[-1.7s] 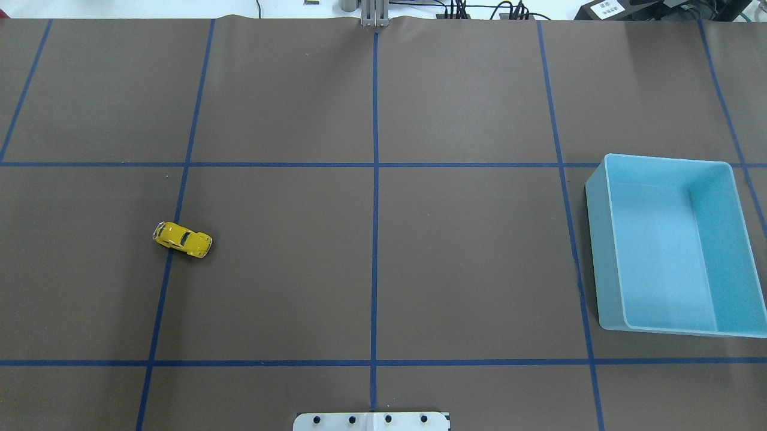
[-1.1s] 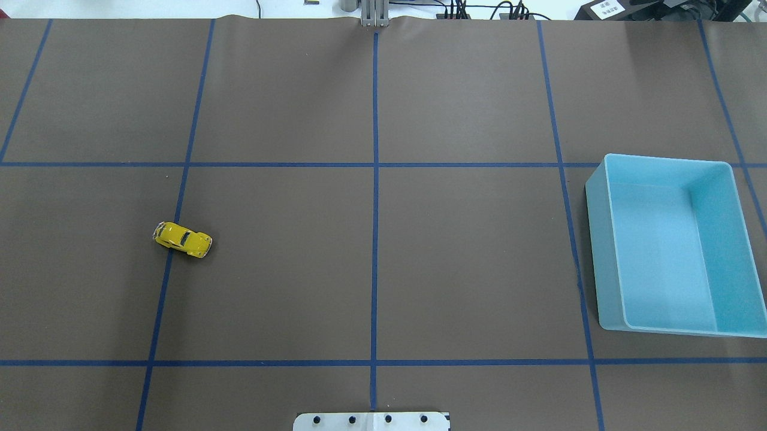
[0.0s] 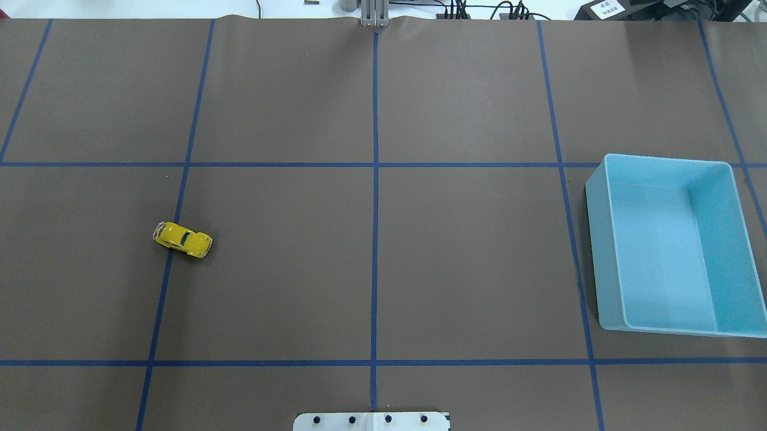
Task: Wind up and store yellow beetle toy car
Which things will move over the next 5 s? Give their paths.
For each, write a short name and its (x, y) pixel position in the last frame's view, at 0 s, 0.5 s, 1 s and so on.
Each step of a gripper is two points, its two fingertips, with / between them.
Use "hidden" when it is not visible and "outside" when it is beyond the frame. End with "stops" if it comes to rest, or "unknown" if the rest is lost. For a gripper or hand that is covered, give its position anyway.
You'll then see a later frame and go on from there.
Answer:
robot's left gripper: outside outside outside outside (70, 188)/(97, 220) (162, 220)/(180, 264) (188, 218)/(182, 267) (196, 217)/(177, 262) (210, 209)/(190, 250) (210, 212)/(189, 253) (204, 217)/(184, 256)

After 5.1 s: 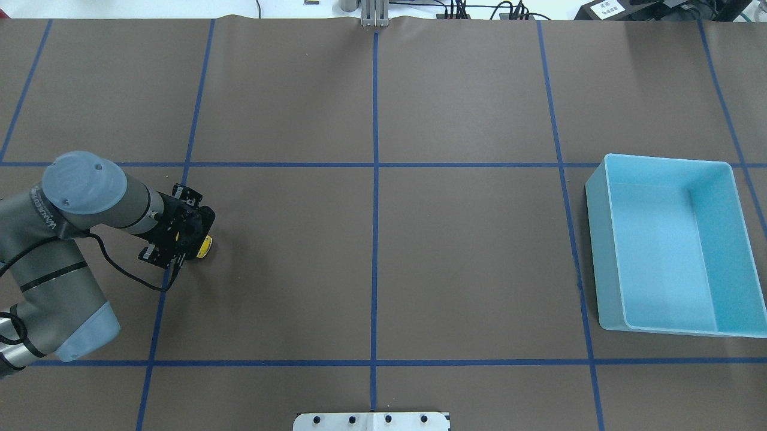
robot's left gripper: (204, 218)/(185, 256) (205, 221)/(187, 256) (208, 223)/(190, 255) (209, 230)/(192, 261) (209, 234)/(195, 259) (210, 233)/(199, 255) (208, 235)/(203, 258) stops

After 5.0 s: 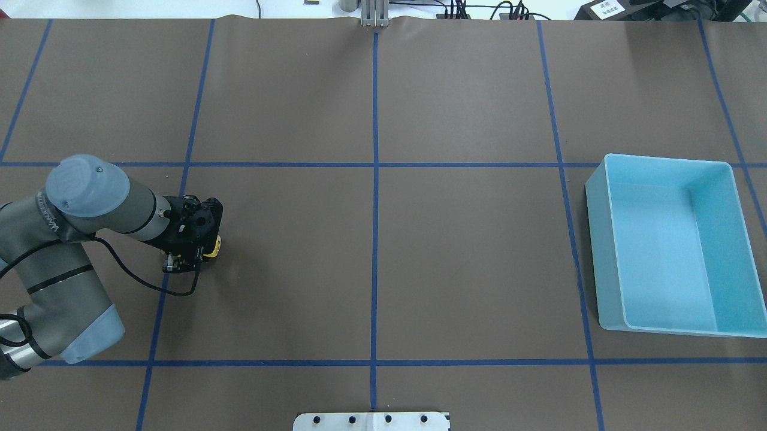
yellow beetle toy car: (192, 245) (190, 247) (188, 249) (186, 250) (185, 251) (183, 252) (181, 253) (178, 255) (176, 256) stops
robot's left gripper: (214, 237)/(208, 260) (212, 242)/(206, 265) (212, 242)/(206, 265) (209, 243)/(203, 266) (208, 244)/(202, 267) (207, 245)/(200, 268) (205, 246)/(198, 270) (201, 248)/(195, 271) stops

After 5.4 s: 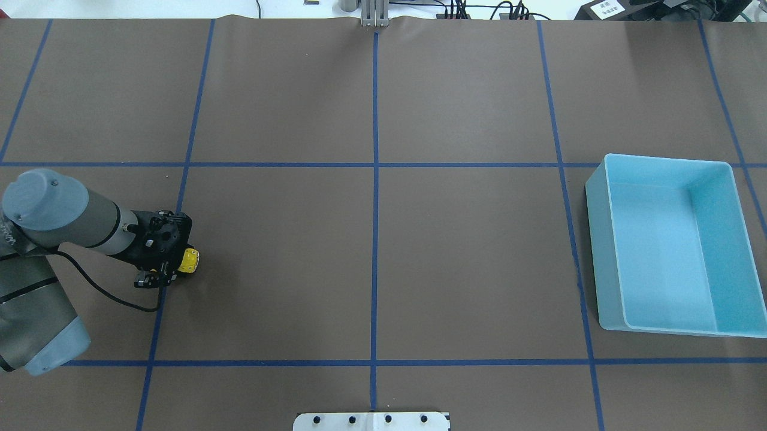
yellow beetle toy car: (169, 259) (166, 260) (161, 262) (159, 264) (157, 266) (154, 267) (152, 268) (150, 269) (148, 271) (143, 272) (166, 273)
robot's left gripper: (194, 252)/(187, 275) (190, 254)/(183, 277) (186, 256)/(179, 279) (184, 257)/(177, 280) (182, 258)/(174, 281) (179, 260)/(171, 283) (176, 261)/(169, 284) (176, 262)/(168, 285) (173, 263)/(166, 287) (169, 264)/(162, 287) (166, 251)/(152, 291)

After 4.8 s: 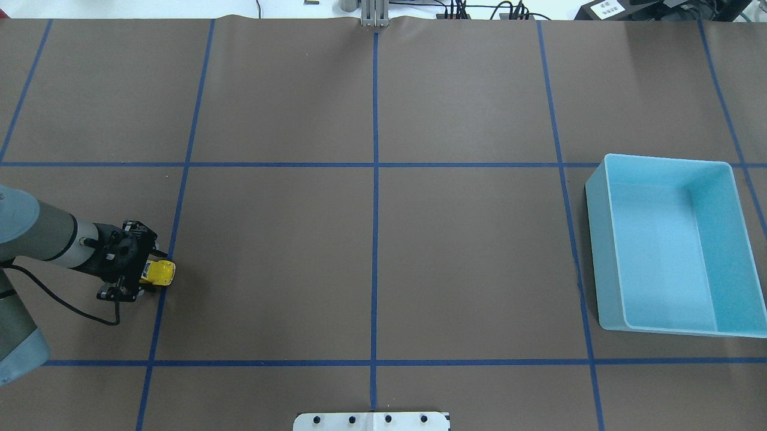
yellow beetle toy car: (145, 272) (214, 277) (323, 287) (376, 291) (385, 292) stops
robot's left gripper: (168, 260)/(157, 289) (157, 239)/(141, 282) (136, 219)/(124, 263) (57, 172)/(62, 213) outside outside outside outside outside stops
robot's right gripper: outside outside outside outside (757, 166)/outside (676, 135)/(713, 117) (576, 139)/(604, 110) (497, 191)/(517, 151) (422, 262)/(437, 215) (394, 318)/(407, 267) (388, 311)/(402, 263)

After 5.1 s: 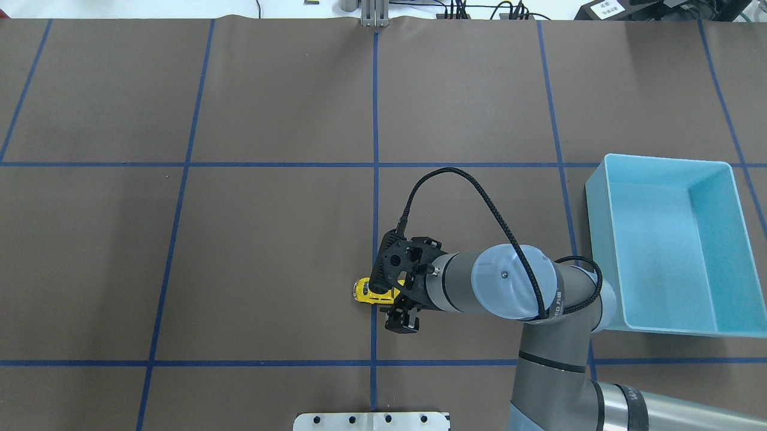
yellow beetle toy car: (385, 292) (385, 292) (385, 292) (385, 292) (385, 292) (385, 292) (394, 276) (420, 235) (471, 212) (551, 224) (652, 237)
robot's right gripper: (386, 309)/(400, 262) (384, 306)/(398, 260) (380, 300)/(393, 255) (376, 300)/(389, 256) (375, 304)/(387, 260) (366, 302)/(376, 270) (363, 294)/(369, 275) (383, 247)/(390, 228) (446, 204)/(453, 185) (530, 227)/(535, 207) (639, 240)/(641, 220)

